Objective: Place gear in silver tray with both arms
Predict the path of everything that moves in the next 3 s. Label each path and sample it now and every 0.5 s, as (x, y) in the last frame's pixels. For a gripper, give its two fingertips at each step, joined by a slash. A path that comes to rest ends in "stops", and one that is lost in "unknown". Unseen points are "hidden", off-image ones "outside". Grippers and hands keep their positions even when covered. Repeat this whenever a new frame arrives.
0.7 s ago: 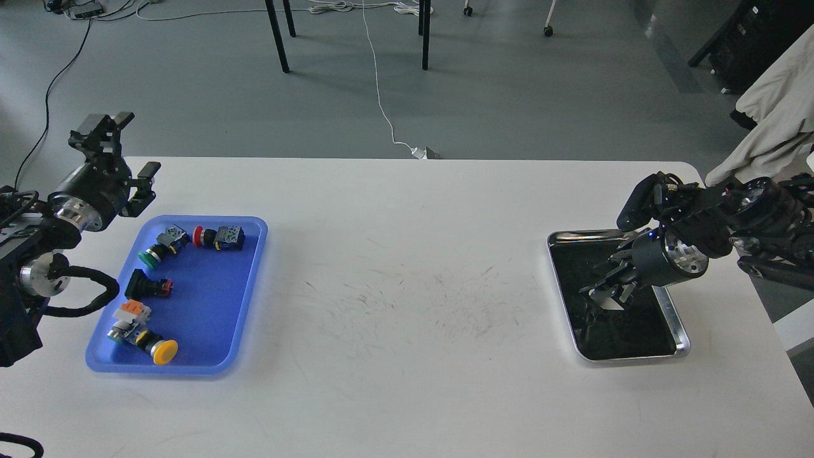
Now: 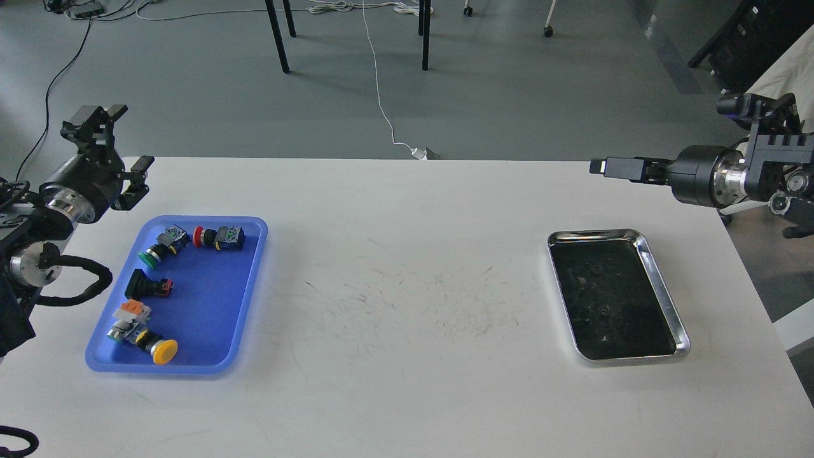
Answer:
robot's left gripper: (118, 110)/(146, 156) (128, 89)/(155, 138) (167, 90)/(196, 138) (167, 85)/(199, 133) (169, 89)/(202, 136) stops
robot's right gripper: (594, 163)/(630, 169) (619, 117)/(640, 147) (620, 66)/(613, 113) (628, 33)/(598, 84) (633, 56)/(599, 105) (643, 58)/(606, 106) (642, 56)/(605, 104)

